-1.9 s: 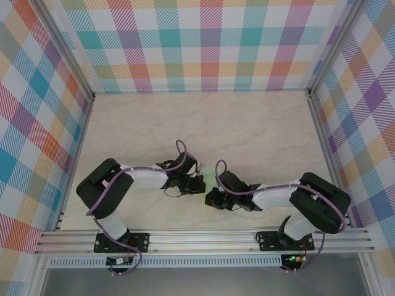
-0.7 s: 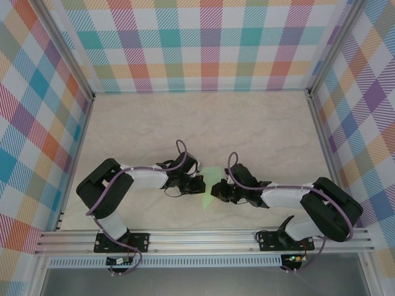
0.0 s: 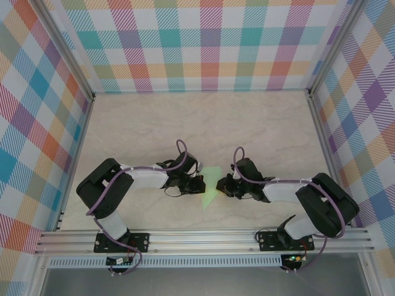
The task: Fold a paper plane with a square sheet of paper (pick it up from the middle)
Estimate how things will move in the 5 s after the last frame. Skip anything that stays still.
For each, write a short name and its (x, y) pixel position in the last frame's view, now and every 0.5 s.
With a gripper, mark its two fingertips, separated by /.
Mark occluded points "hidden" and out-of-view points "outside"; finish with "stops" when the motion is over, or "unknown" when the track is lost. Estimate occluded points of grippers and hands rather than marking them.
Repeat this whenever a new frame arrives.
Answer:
light green paper: (211, 183) (211, 183) (211, 183) (210, 184) (209, 183) (209, 183) (209, 183) (209, 183) (206, 179) (207, 176) (207, 170)
robot's left gripper: (204, 191)/(204, 191) (204, 191)/(204, 191) (204, 191)/(204, 191) (201, 192)/(203, 192) (199, 184)/(202, 184) (194, 187)/(200, 188) (193, 189)/(199, 189) (191, 188)/(197, 189) (189, 186)/(195, 186) (186, 188)/(194, 189) (184, 188)/(193, 189)
robot's right gripper: (216, 188)/(217, 188) (216, 187)/(217, 188) (220, 181)/(221, 182) (221, 182)/(224, 184) (219, 183)/(224, 187) (212, 182)/(217, 186) (211, 186)/(216, 188) (210, 187)/(214, 188) (209, 183)/(209, 183) (204, 182)/(204, 182) (206, 173)/(207, 174)

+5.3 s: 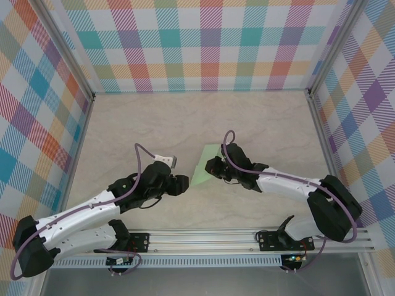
light green paper: (207, 165) (207, 175) (209, 175) stops
robot's left gripper: (175, 179)/(187, 180) (180, 186)/(191, 189) (188, 189)/(199, 193) (192, 185)/(201, 189) (194, 185)/(201, 189) (195, 186)/(200, 189) (196, 187)/(198, 188) (199, 186)/(200, 186) stops
robot's right gripper: (206, 167)/(206, 167) (203, 174)/(205, 175) (203, 173)/(206, 175) (205, 173)/(208, 175) (206, 174)/(208, 175) (207, 175)/(209, 176) (207, 176)/(209, 177) (211, 172)/(217, 175) (215, 171)/(220, 174) (210, 177)/(212, 178) (204, 174)/(206, 175)

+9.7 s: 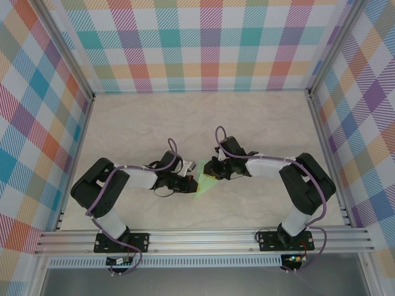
robot's left gripper: (198, 189)/(198, 189) (198, 189)/(198, 189) (195, 187)/(197, 186) (195, 187)/(195, 187) (194, 187)/(194, 187) (195, 187)/(195, 187) (195, 187)/(195, 187) (195, 187)/(195, 187) (195, 187)/(195, 187) (193, 186)/(194, 186) (193, 182)/(195, 182)

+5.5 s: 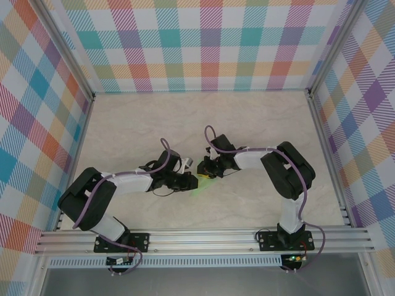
robot's left gripper: (198, 187)/(199, 186) (195, 192)/(196, 192) (192, 193)/(194, 193) (195, 190)/(197, 190) (190, 199)/(192, 198) (197, 185)/(199, 184) (193, 197)/(195, 196) (189, 198)/(191, 198) (199, 183)/(201, 182) (199, 186)/(199, 186) (199, 186)/(199, 186)

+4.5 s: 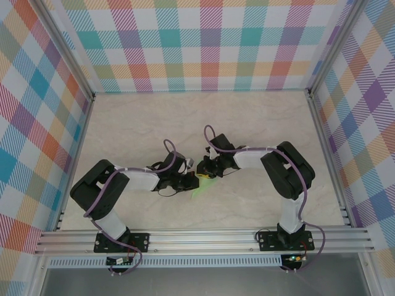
robot's right gripper: (197, 173)/(200, 174) (201, 171)/(202, 171) (200, 177)/(201, 177) (208, 167)/(209, 167) (216, 155)/(217, 155) (204, 162)/(205, 163) (208, 166)/(209, 167) (218, 155)/(219, 156) (204, 166)/(205, 167) (202, 174)/(203, 174) (202, 174)/(203, 174)

